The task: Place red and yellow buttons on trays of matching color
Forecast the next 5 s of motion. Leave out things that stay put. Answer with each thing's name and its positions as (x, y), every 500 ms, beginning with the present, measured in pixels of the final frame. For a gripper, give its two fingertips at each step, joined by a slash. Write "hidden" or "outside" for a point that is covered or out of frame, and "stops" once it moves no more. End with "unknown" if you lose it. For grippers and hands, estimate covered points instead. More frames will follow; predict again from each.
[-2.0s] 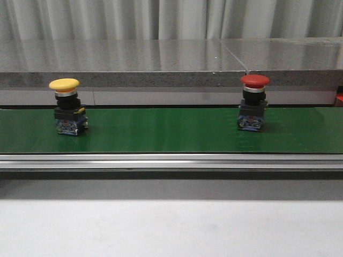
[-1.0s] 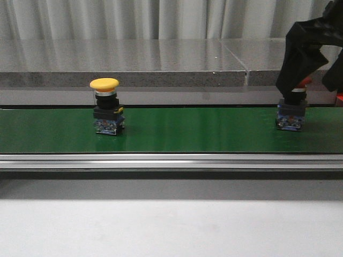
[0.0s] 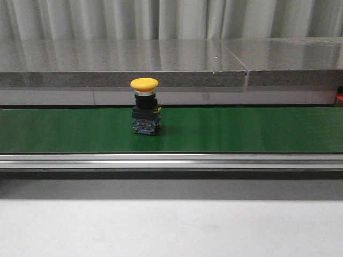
yellow mushroom push button: (146, 107) (166, 106) (186, 106) (206, 106) (226, 106) (243, 106) (263, 105) (284, 105) (306, 105) (325, 104) (333, 97)
robot's right gripper: outside outside outside outside outside outside outside outside (341, 84)/outside (328, 96)/outside outside

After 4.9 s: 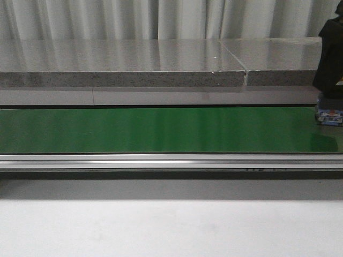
robot's right gripper: (334, 87)/outside outside outside outside outside outside outside outside outside stops

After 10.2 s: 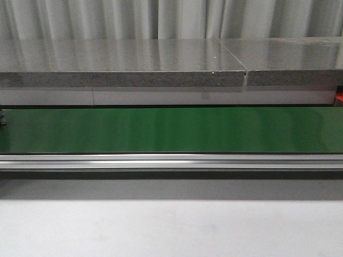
red mushroom push button: (1, 112) (5, 105) (20, 103) (36, 103) (54, 103) (74, 103) (92, 103) (109, 103) (127, 103) (145, 103) (164, 103)

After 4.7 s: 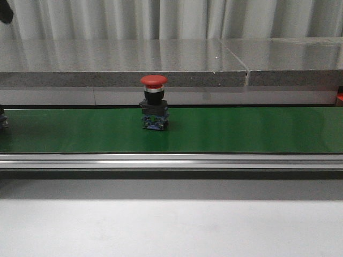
red mushroom push button: (154, 103) (172, 103) (190, 102) (208, 102) (226, 102) (245, 102) (264, 102) (284, 95) (309, 61) hidden hidden
yellow mushroom push button: (1, 114) (13, 111) (25, 108) (38, 107) (56, 106) (75, 106) (93, 106) (111, 105) (131, 105) (149, 105) (168, 105)
robot's right gripper: outside outside outside outside outside outside (298, 88)/(337, 86) (276, 96)/(310, 93) (294, 72)/(314, 72) outside outside

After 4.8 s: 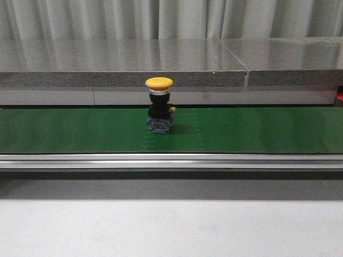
yellow mushroom push button: (160, 105) (179, 105) (198, 105) (218, 105) (236, 105) (256, 105) (276, 104) (296, 104) (316, 105) (332, 99) (341, 91)
robot's right gripper: outside outside outside outside outside outside outside outside (320, 102)/outside (323, 102)/(342, 98) outside

